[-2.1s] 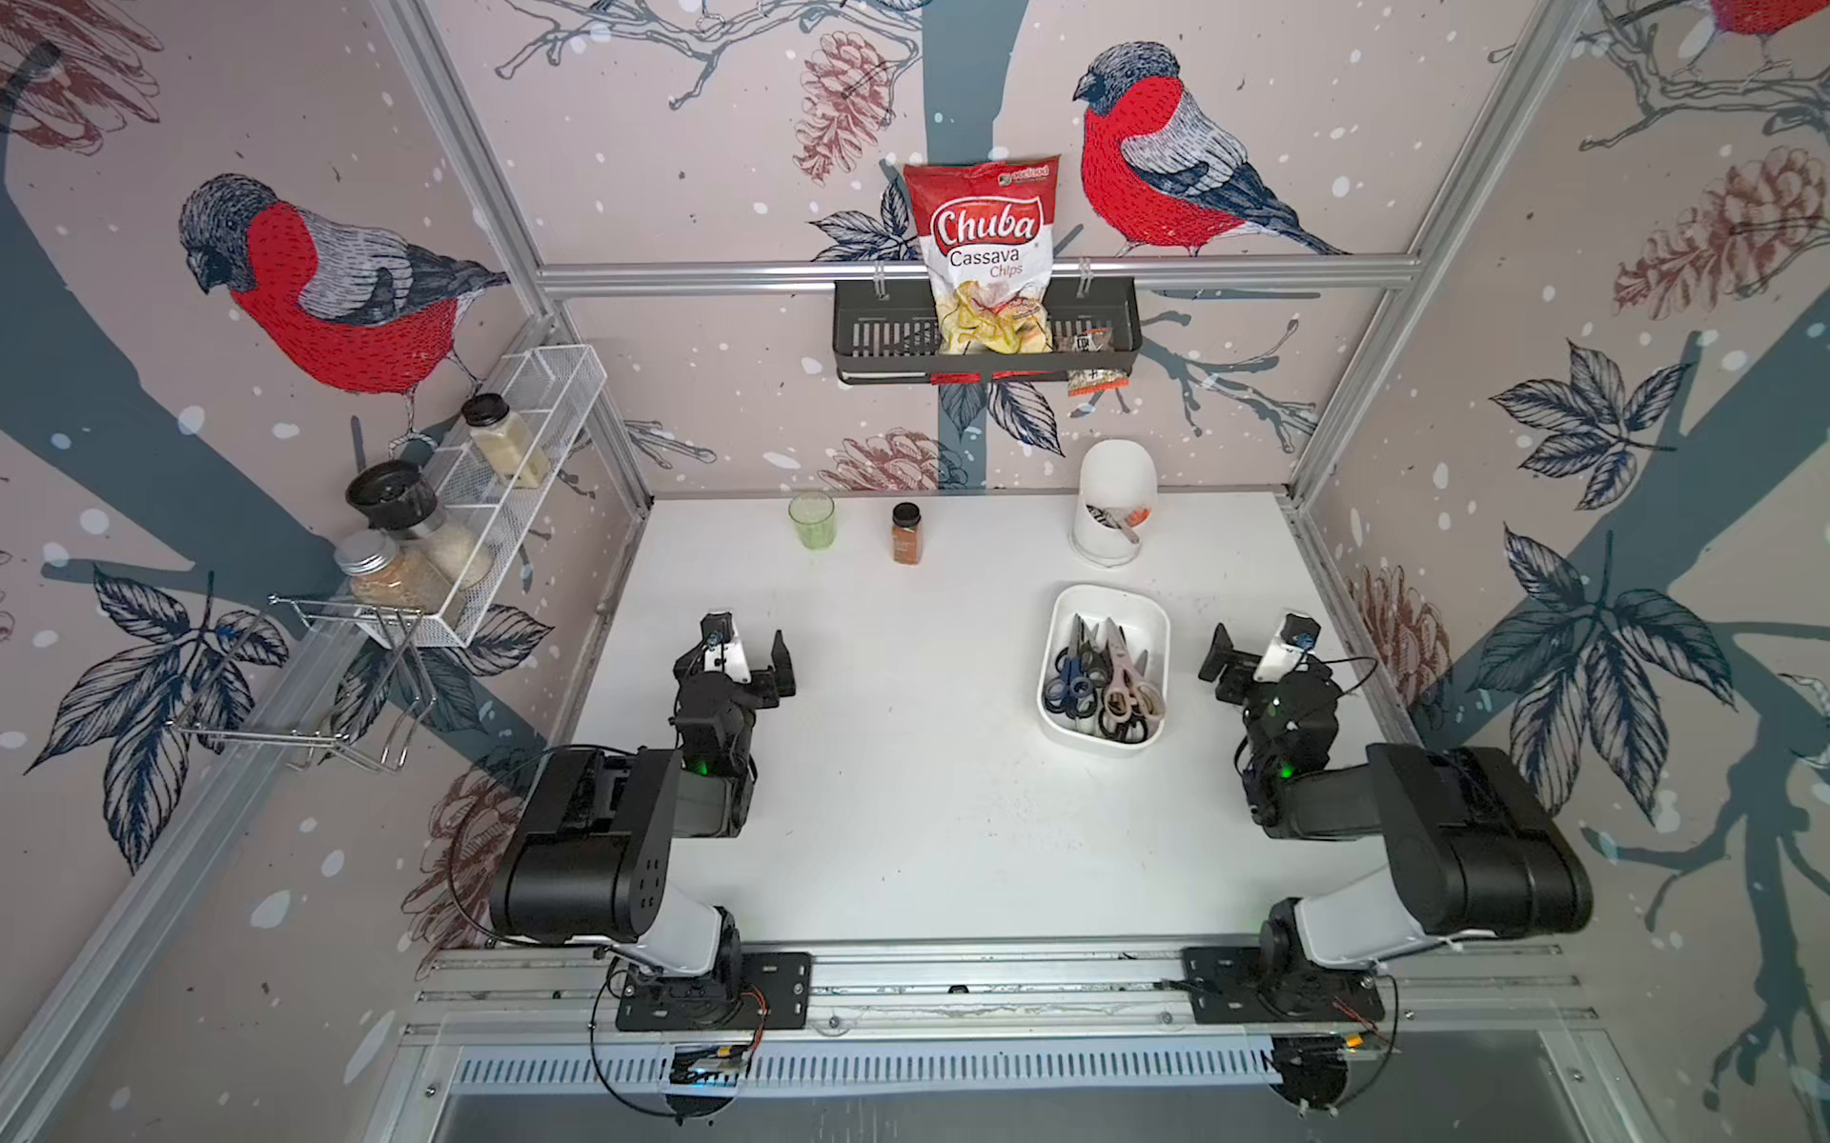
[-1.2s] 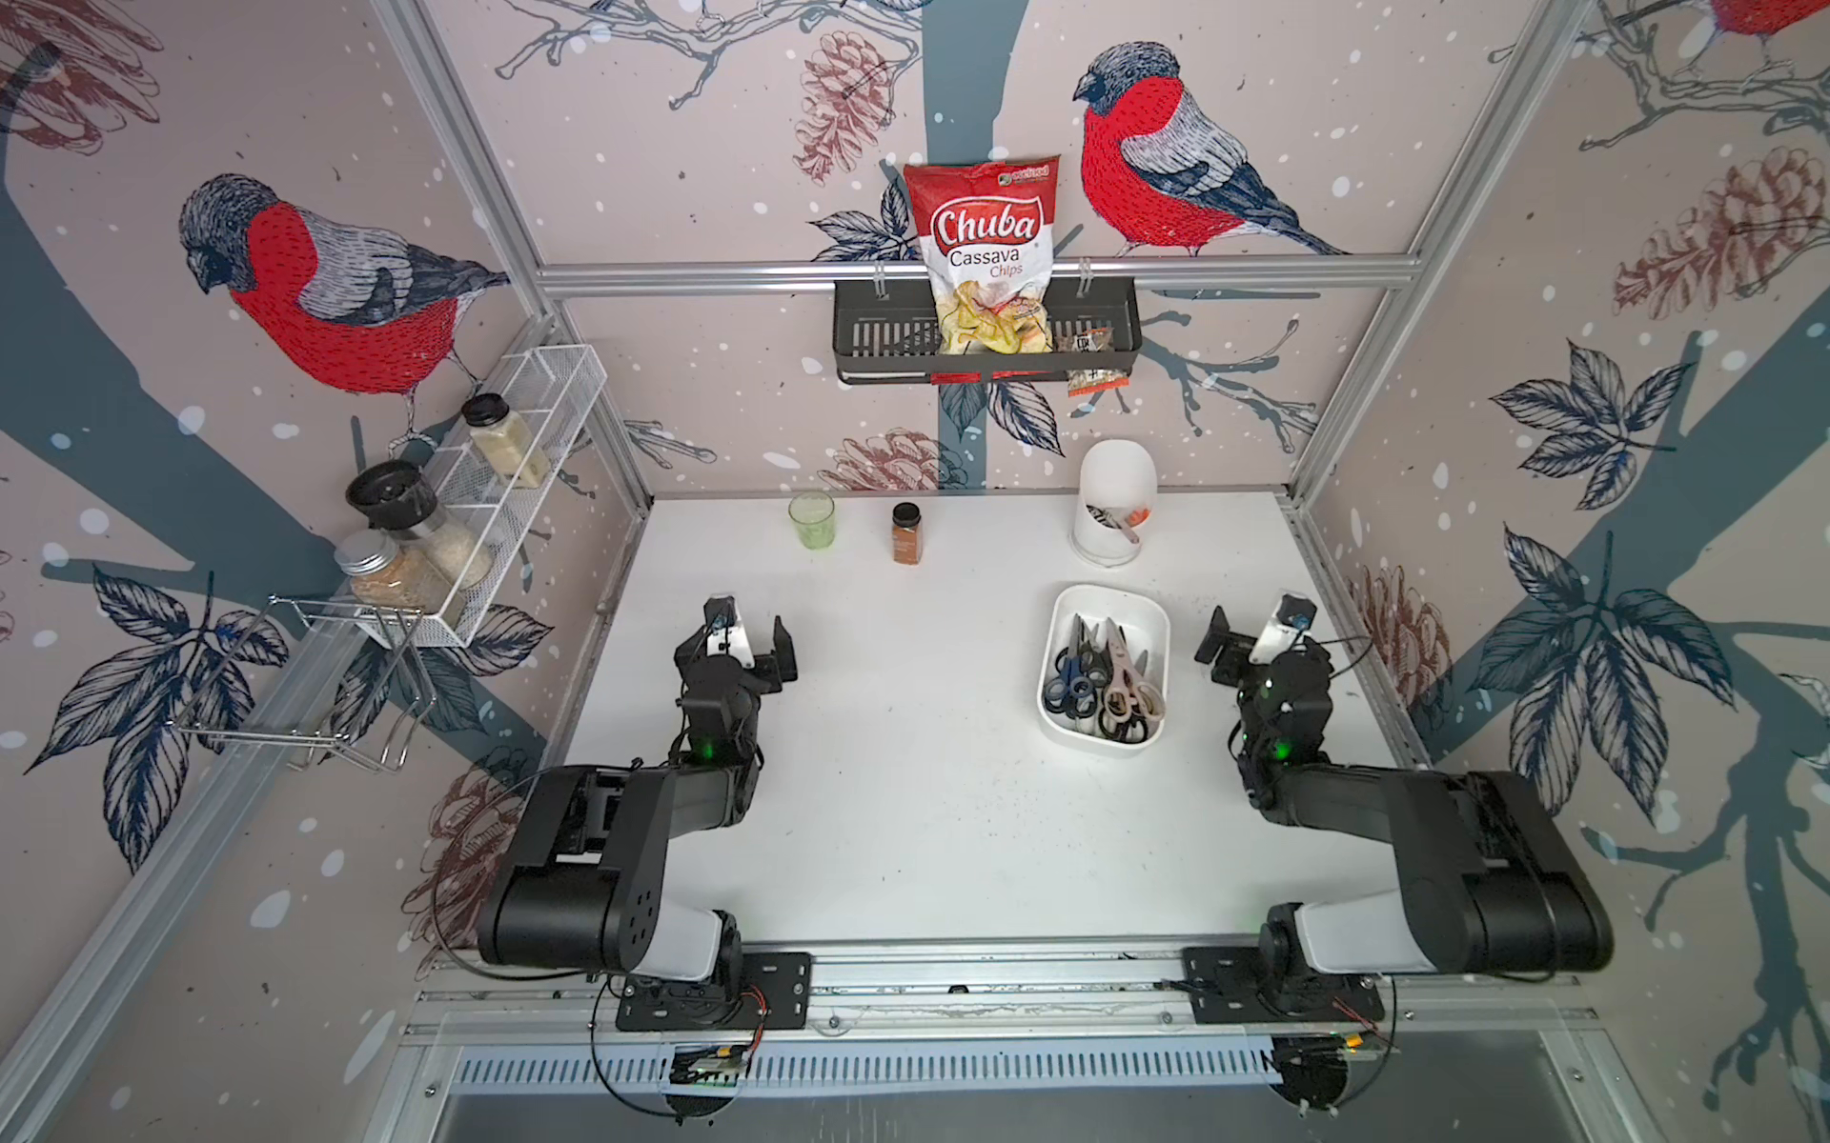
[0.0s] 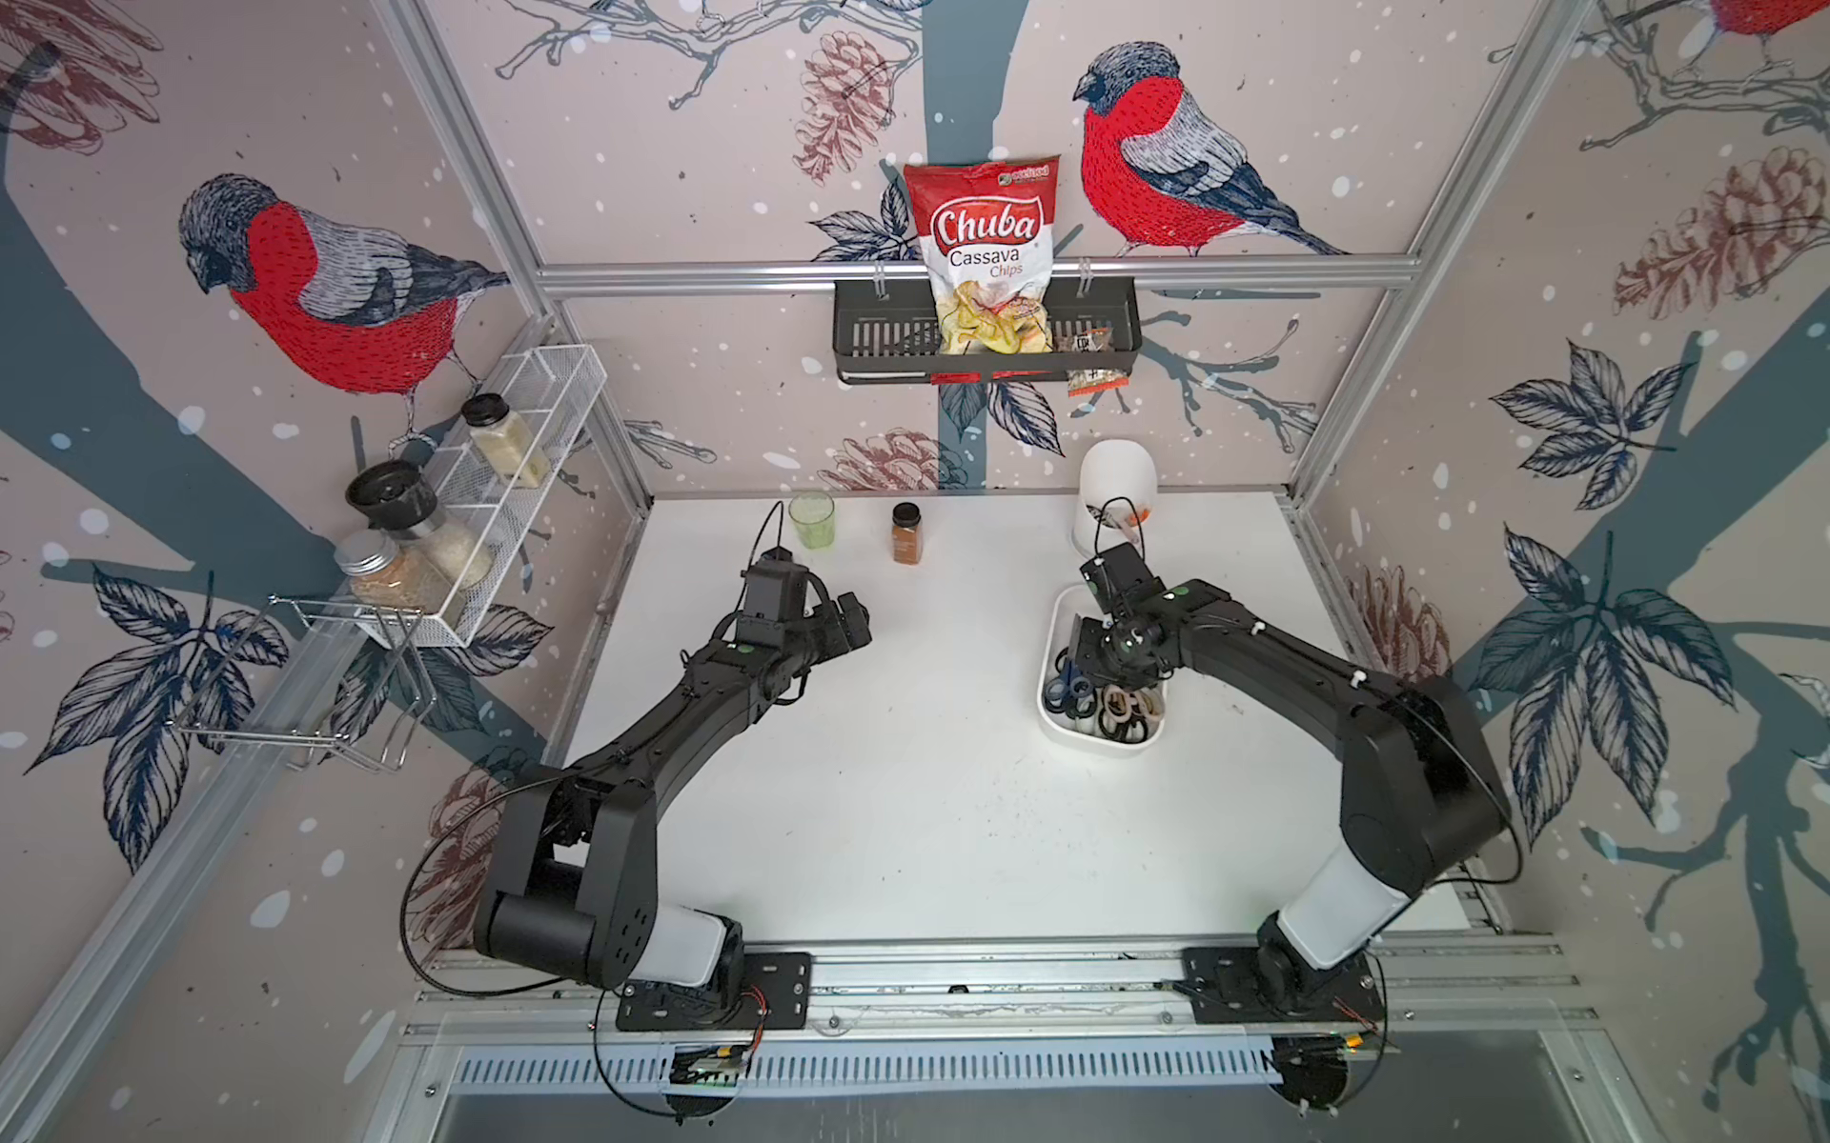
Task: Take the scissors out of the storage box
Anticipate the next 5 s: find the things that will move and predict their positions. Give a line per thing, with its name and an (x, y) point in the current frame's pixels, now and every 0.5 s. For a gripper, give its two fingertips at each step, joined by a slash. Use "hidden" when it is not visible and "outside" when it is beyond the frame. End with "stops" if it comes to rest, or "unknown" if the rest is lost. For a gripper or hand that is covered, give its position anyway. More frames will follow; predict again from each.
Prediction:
blue-handled scissors: (1075, 672) (1075, 672) (1075, 672) (1075, 672) (1075, 672) (1075, 672) (1075, 668) (1077, 651) (1080, 622) (1002, 630) (972, 612)
robot's left gripper: (808, 635)/(864, 613) (803, 651)/(858, 627) (803, 656)/(858, 630) (804, 658)/(859, 632) (809, 668)/(865, 641) (801, 682)/(856, 651) (792, 696)/(849, 664) (788, 692)/(845, 660) (790, 684)/(843, 645) (762, 692)/(814, 648) (761, 710)/(817, 673)
robot's right gripper: (1083, 665)/(1103, 671) (1078, 673)/(1093, 677) (1082, 684)/(1100, 689) (1078, 690)/(1093, 694) (1075, 687)/(1093, 692) (1067, 668)/(1088, 677) (1056, 687)/(1076, 697) (1057, 687)/(1070, 694) (1067, 653)/(1075, 657) (989, 664)/(998, 667) (957, 639)/(967, 640)

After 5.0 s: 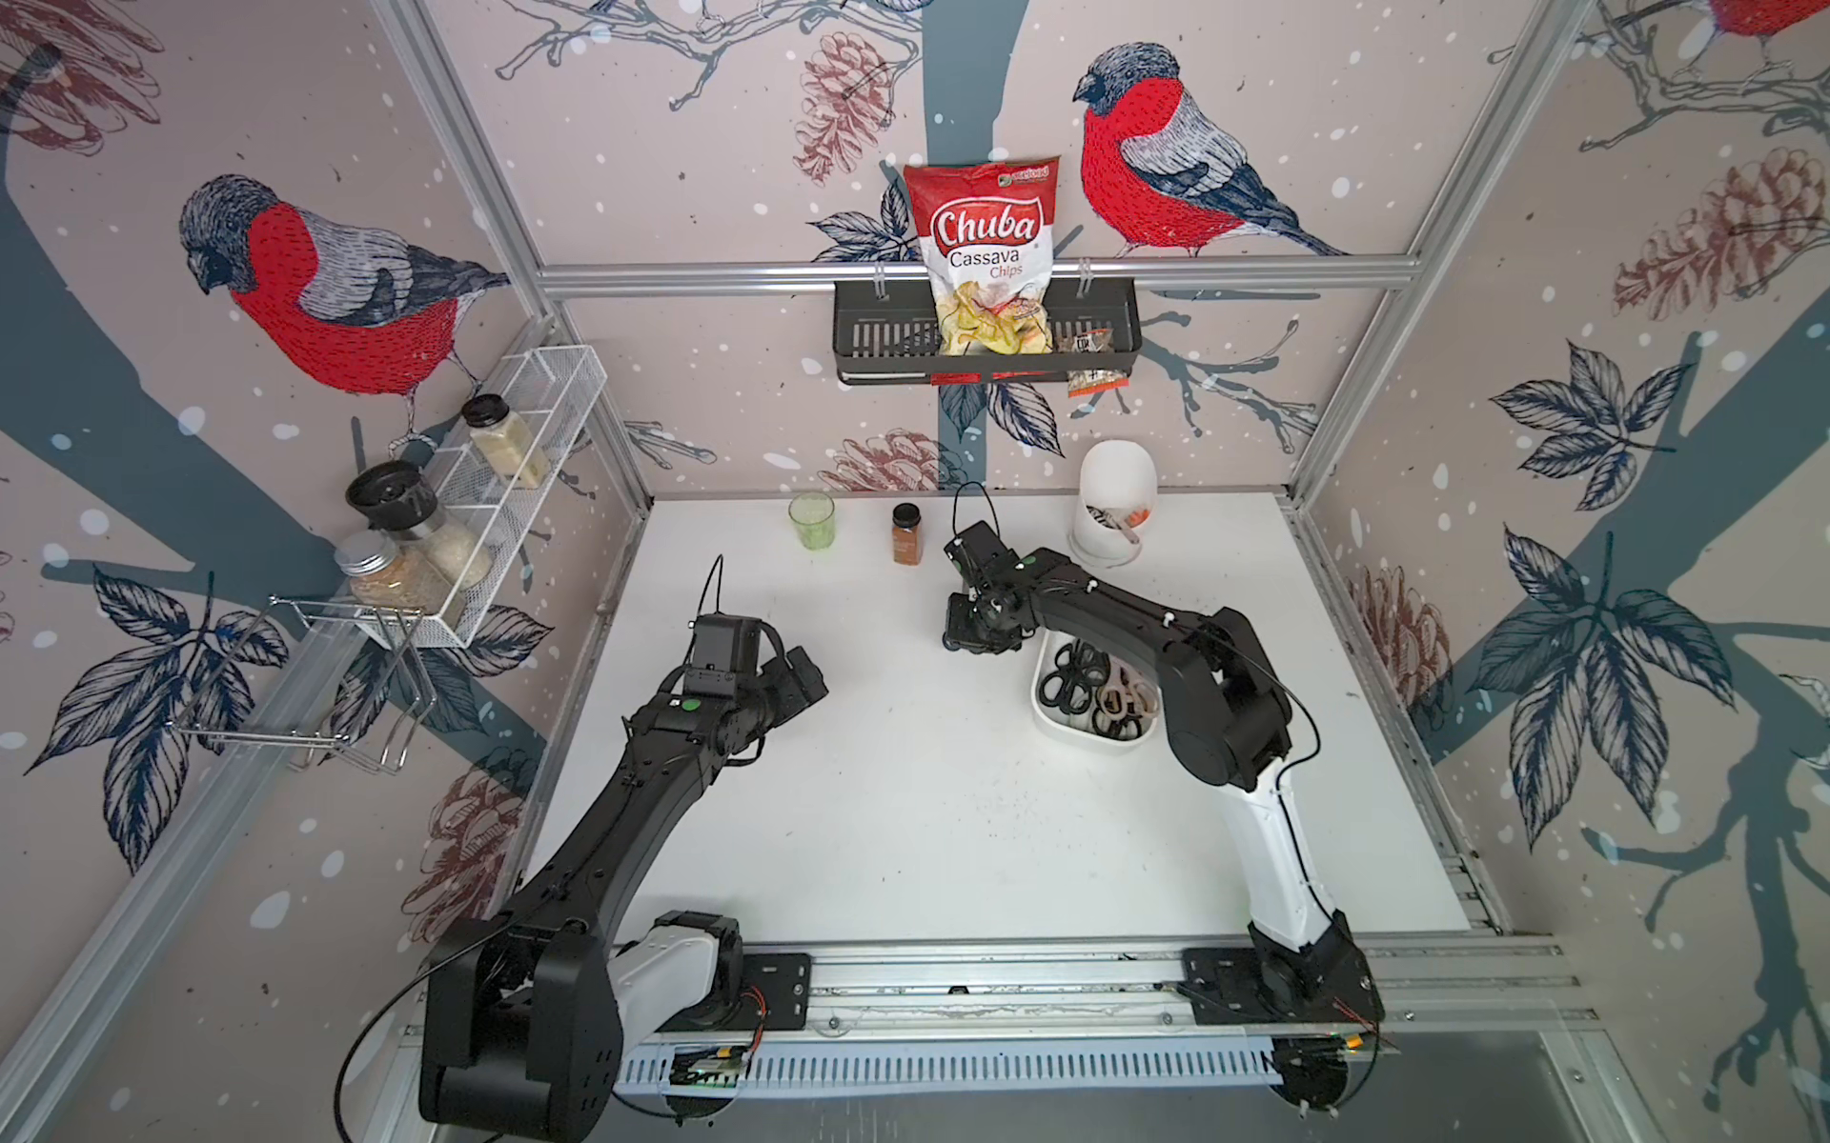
pink scissors: (1127, 680) (1127, 680) (1127, 680) (1127, 680) (1127, 680) (1127, 680) (1127, 680) (1126, 677) (1111, 652) (1040, 619) (984, 606)
robot's left gripper: (761, 710)/(817, 673) (766, 715)/(822, 680) (765, 718)/(821, 683) (802, 703)/(859, 674) (856, 694)/(914, 671) (873, 695)/(932, 673) (866, 696)/(924, 672) (861, 699)/(920, 674) (865, 701)/(923, 675) (930, 663)/(960, 650) (958, 653)/(977, 648)
robot's right gripper: (957, 639)/(967, 640) (976, 643)/(986, 644) (969, 633)/(991, 635) (1009, 588)/(1035, 592) (1148, 652)/(1175, 658) (1153, 684)/(1178, 691) (1145, 701)/(1168, 707) (1152, 701)/(1158, 703) (1143, 681)/(1148, 682) (1061, 661)/(1066, 662) (1009, 655)/(1014, 656)

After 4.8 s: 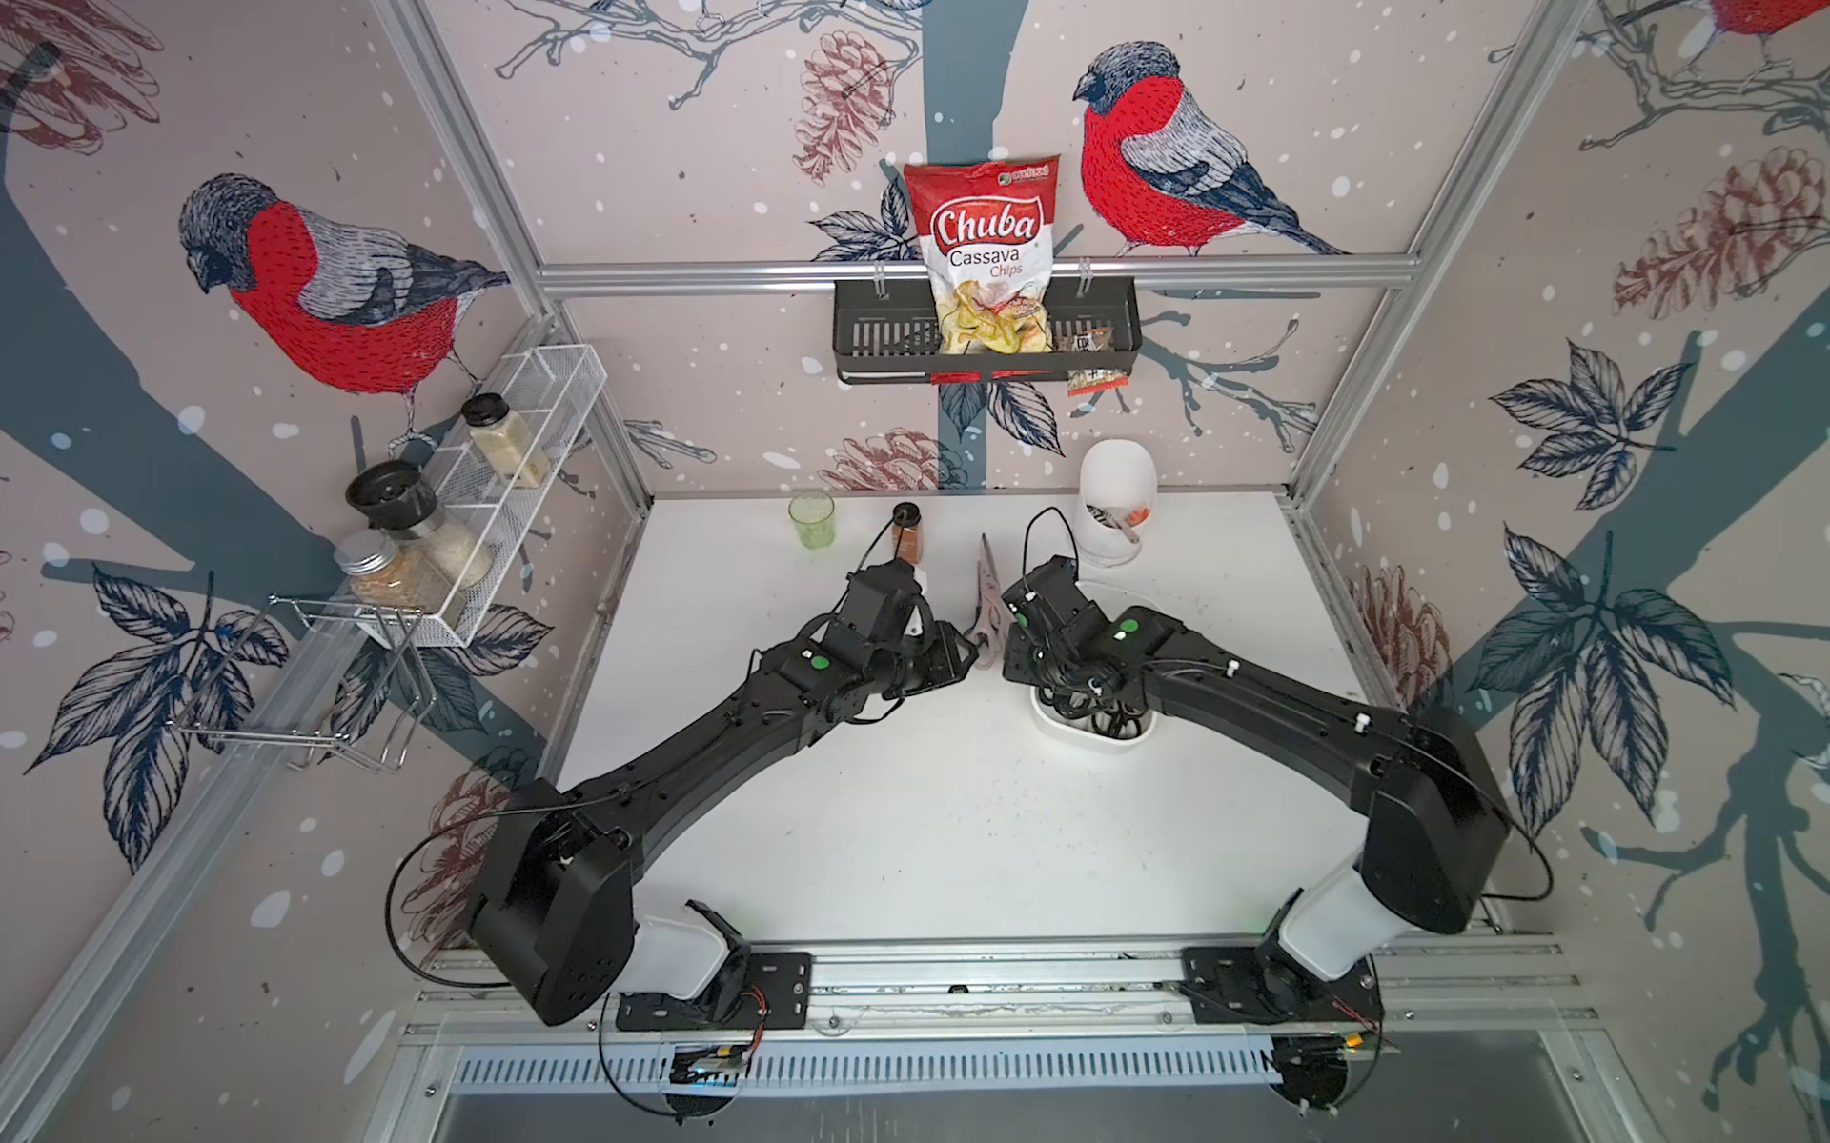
pink scissors: (992, 606) (966, 606) (960, 606) (958, 603) (946, 609) (944, 620) stops
robot's left gripper: (952, 659)/(975, 652) (938, 646)/(954, 643) (930, 651)/(946, 649) (937, 649)/(942, 648) (919, 650)/(923, 649) (919, 649)/(923, 649) (907, 650)/(911, 650) (897, 646)/(916, 646) (895, 618)/(917, 617) stops
robot's right gripper: (1021, 654)/(1026, 655) (995, 658)/(1000, 659) (986, 661)/(991, 662) (982, 660)/(988, 661) (1021, 631)/(1057, 644) (1106, 637)/(1138, 658) (1123, 648)/(1155, 671) (1112, 652)/(1143, 673) (1126, 643)/(1144, 651) (1118, 663)/(1135, 668) (1119, 675)/(1134, 678)

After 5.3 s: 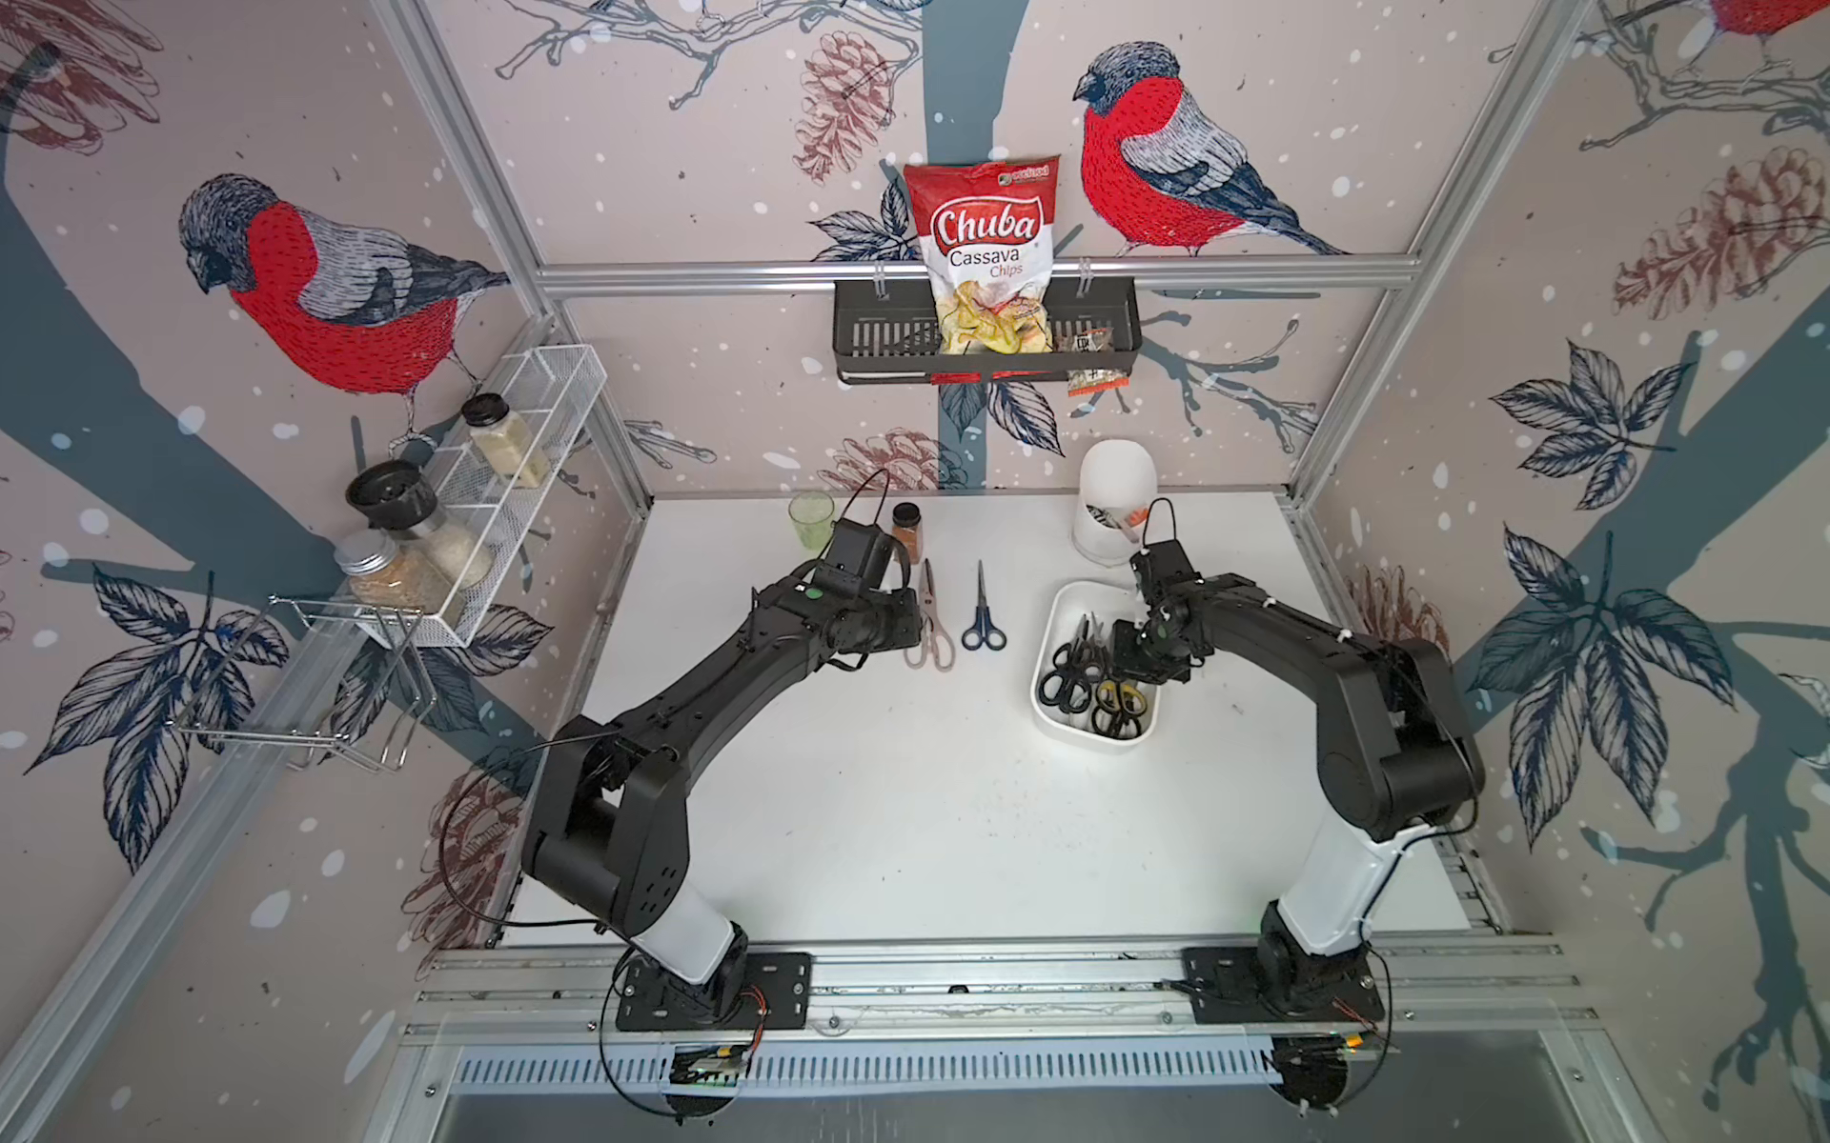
small black scissors: (1098, 654) (1102, 641) (1070, 633) (1018, 632) (989, 632) (979, 632) (974, 632) (968, 629) (935, 627) (886, 631) (874, 635)
robot's left gripper: (897, 627)/(920, 623) (908, 646)/(934, 642) (946, 649)/(972, 646) (951, 644)/(978, 642) (953, 647)/(974, 647) (950, 648)/(967, 649) (952, 651)/(960, 651) (953, 655)/(959, 655) (900, 653)/(906, 652) (868, 658)/(873, 657) (852, 658)/(858, 657)
robot's right gripper: (1119, 673)/(1126, 674) (1128, 652)/(1134, 653) (1095, 659)/(1102, 660) (1029, 659)/(1035, 661) (1000, 656)/(1006, 658) (994, 654)/(1001, 656) (990, 657)/(996, 659) (979, 657)/(1005, 664) (1015, 630)/(1049, 643) (1072, 644)/(1105, 661) (1085, 652)/(1118, 670)

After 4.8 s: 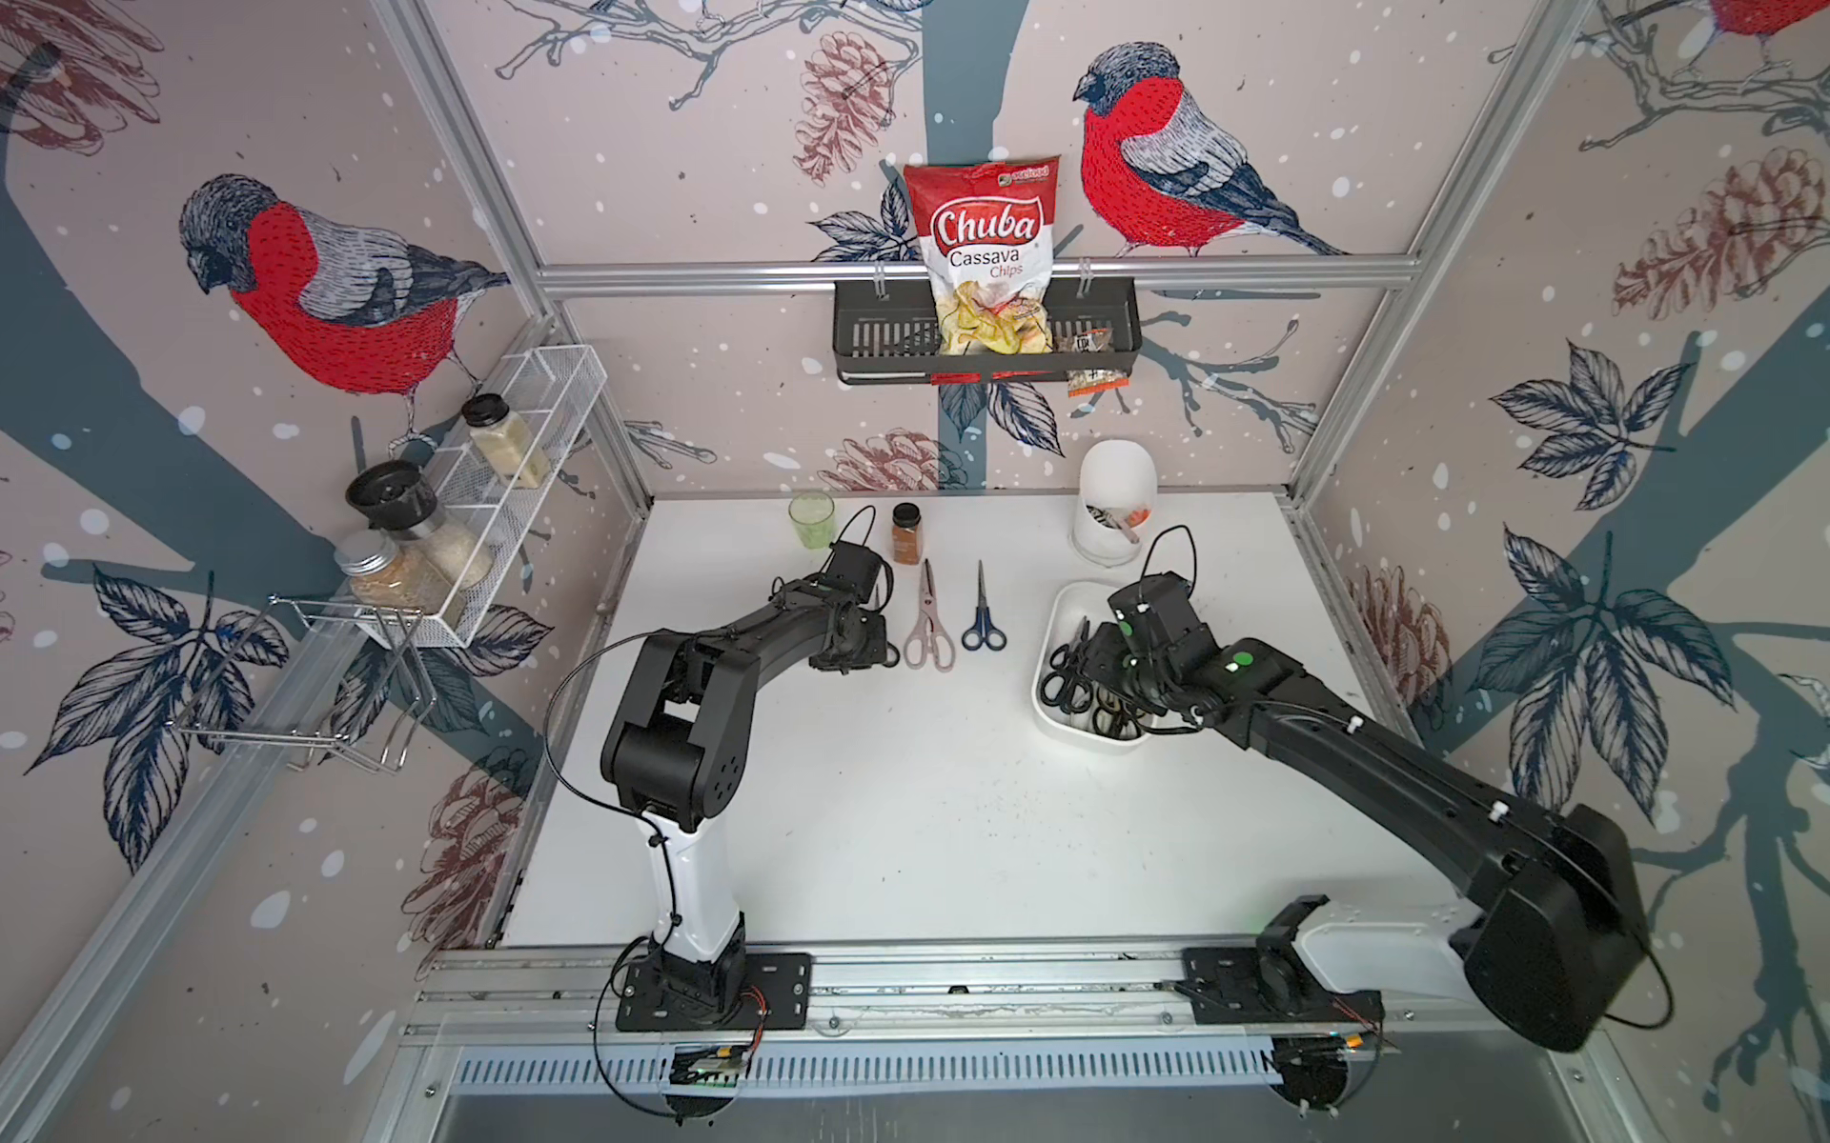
yellow and black scissors: (1121, 677) (1121, 677) (1121, 677) (1121, 677) (1121, 677) (1101, 658) (1065, 640) (1034, 633) (1017, 632) (1012, 631) (989, 628)
robot's left gripper: (857, 654)/(862, 654) (848, 660)/(862, 660) (850, 623)/(869, 622) (884, 623)/(902, 618) (889, 629)/(907, 623) (897, 629)/(914, 623) (974, 650)/(991, 641) (989, 658)/(1004, 650) (993, 652)/(1001, 648) (993, 651)/(997, 649) (957, 635)/(961, 633)
robot's right gripper: (1082, 651)/(1115, 669) (1090, 656)/(1123, 675) (1115, 667)/(1141, 680) (1109, 685)/(1129, 692) (1104, 698)/(1121, 703) (1102, 680)/(1112, 682) (1060, 664)/(1071, 666) (1013, 657)/(1023, 659) (1001, 658)/(1010, 661) (997, 657)/(1010, 661) (1008, 632)/(1041, 645)

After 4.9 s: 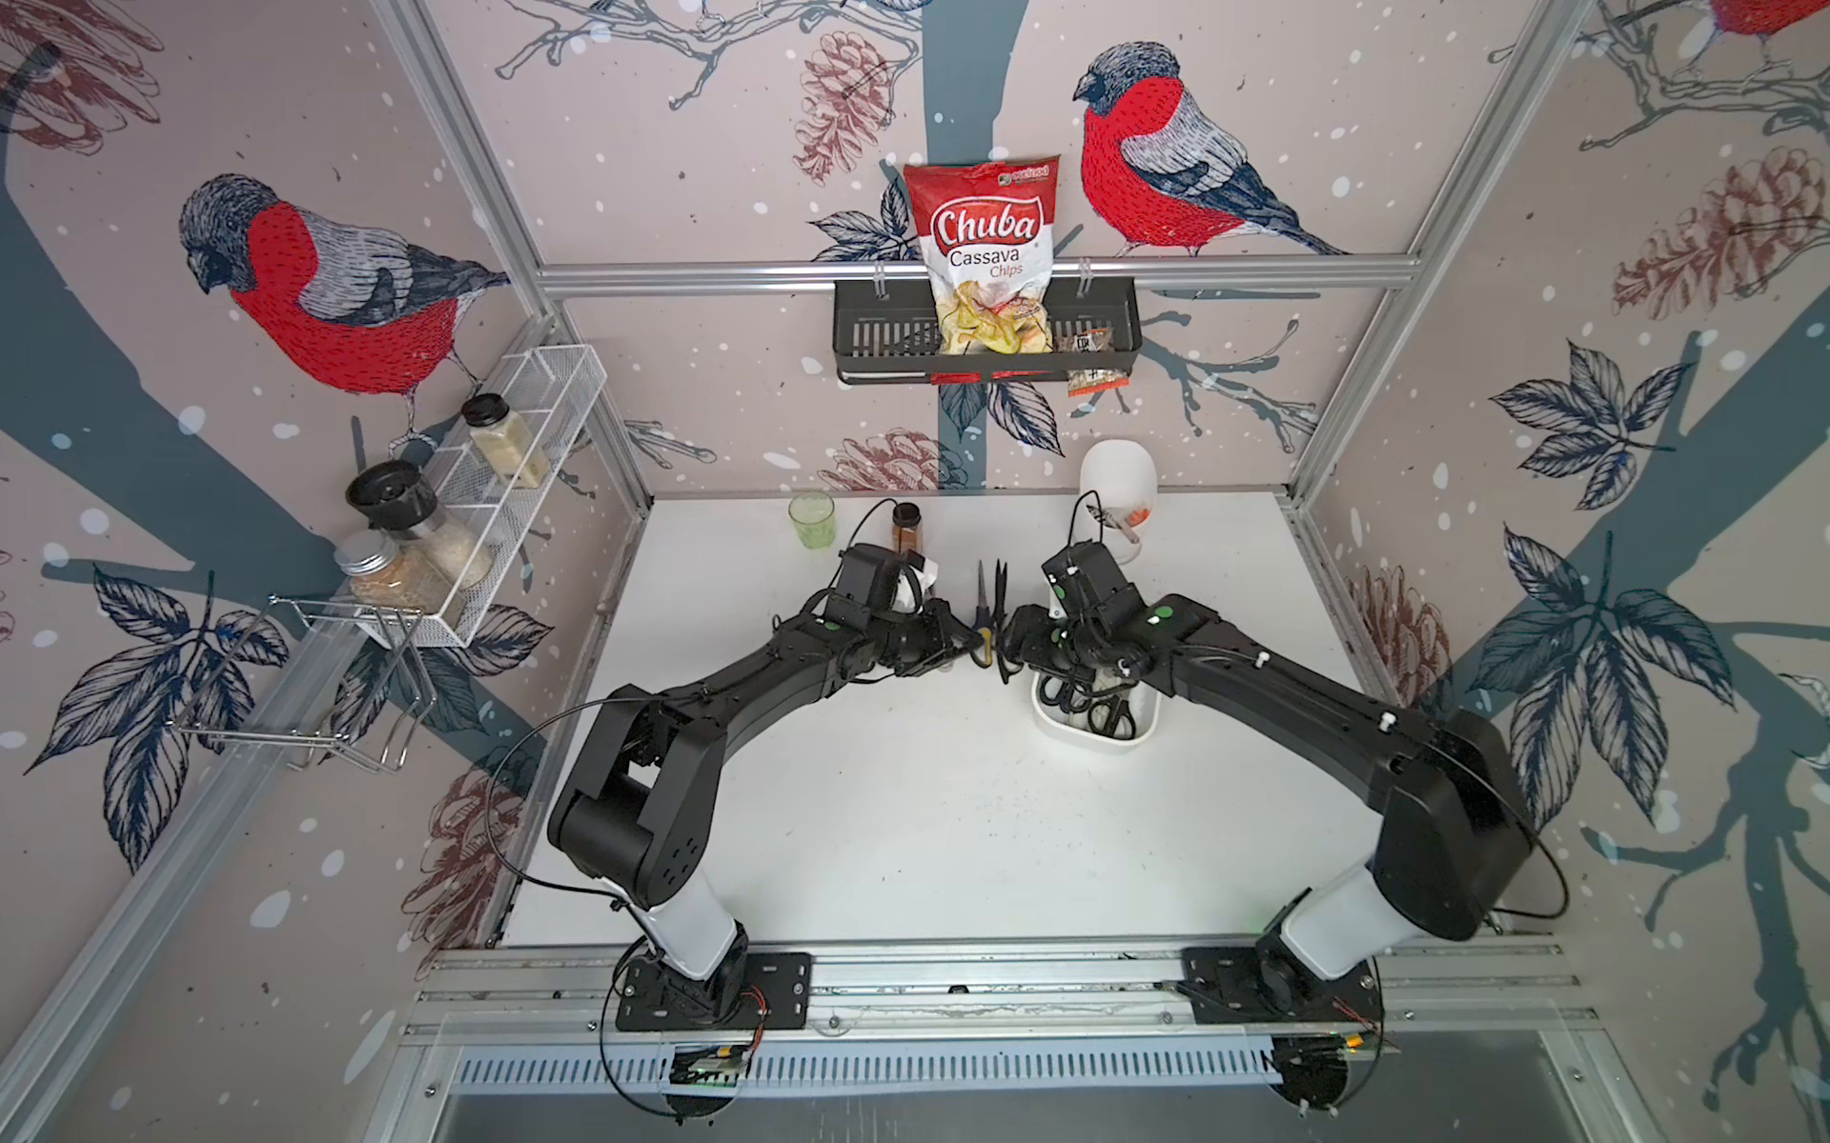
yellow and black scissors: (998, 629) (955, 627) (943, 628) (921, 630) (864, 636) (826, 643) stops
robot's left gripper: (976, 642)/(980, 640) (917, 643)/(921, 641) (921, 644)/(925, 642) (928, 652)/(932, 650) (845, 653)/(848, 650) (809, 657)/(813, 654) (809, 648)/(814, 645) (792, 656)/(803, 650) (771, 638)/(788, 628) (809, 626)/(828, 617) (851, 637)/(869, 627)
robot's right gripper: (1000, 642)/(1032, 653) (1029, 625)/(1039, 630) (972, 646)/(974, 646) (959, 650)/(960, 651) (1006, 647)/(1007, 647) (1026, 651)/(1027, 651) (1039, 651)/(1040, 651) (1045, 656)/(1046, 657) (1060, 658)/(1068, 660) (1093, 679)/(1110, 685) (1083, 690)/(1101, 695)

